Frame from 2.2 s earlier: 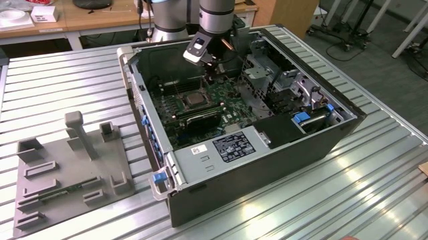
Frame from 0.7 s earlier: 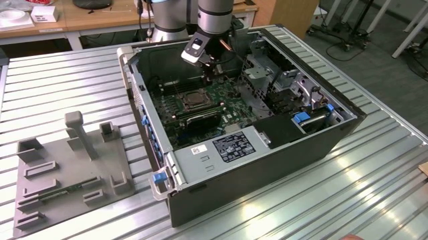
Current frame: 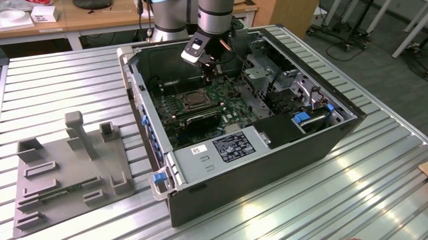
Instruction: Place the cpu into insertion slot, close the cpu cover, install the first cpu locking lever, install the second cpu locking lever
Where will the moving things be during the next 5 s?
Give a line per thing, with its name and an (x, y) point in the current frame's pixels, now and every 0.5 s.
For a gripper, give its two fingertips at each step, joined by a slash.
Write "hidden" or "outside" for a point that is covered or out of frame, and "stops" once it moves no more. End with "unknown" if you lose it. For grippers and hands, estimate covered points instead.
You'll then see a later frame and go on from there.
gripper: (209, 87)/(209, 87) (209, 87)/(209, 87) (208, 87)/(208, 87) (205, 88)/(205, 88) (202, 90)/(202, 89) (199, 91)/(199, 90) (197, 92)/(196, 91) (197, 93)/(197, 92) (196, 93)/(196, 93) stops

